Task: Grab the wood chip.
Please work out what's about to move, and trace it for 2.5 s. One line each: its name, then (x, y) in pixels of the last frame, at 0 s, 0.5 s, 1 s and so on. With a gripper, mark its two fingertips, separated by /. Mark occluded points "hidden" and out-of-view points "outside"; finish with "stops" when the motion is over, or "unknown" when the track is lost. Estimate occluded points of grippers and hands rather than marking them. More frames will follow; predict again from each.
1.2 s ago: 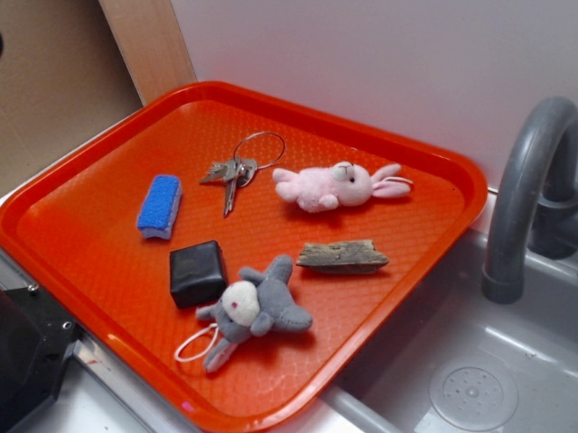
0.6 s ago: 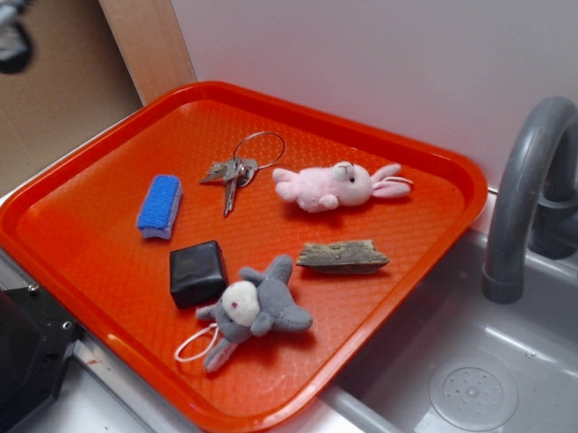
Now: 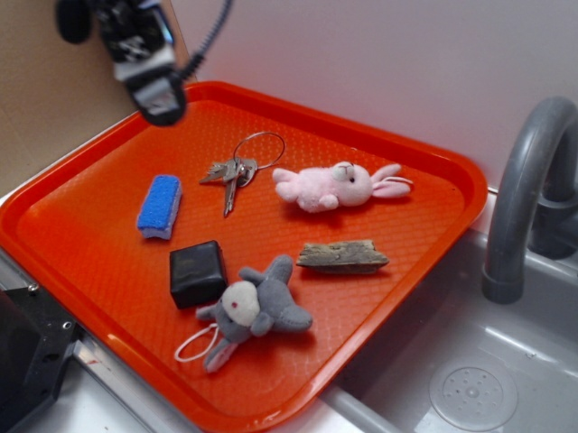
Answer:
wood chip: (342, 257) (342, 257) (342, 257) (344, 256) (315, 217) (285, 179)
robot's right gripper: (166, 55)/(177, 100) (284, 122)/(301, 175) (324, 196)/(341, 249) (343, 243)/(356, 285) (329, 244)/(339, 275) (259, 153)/(282, 179)

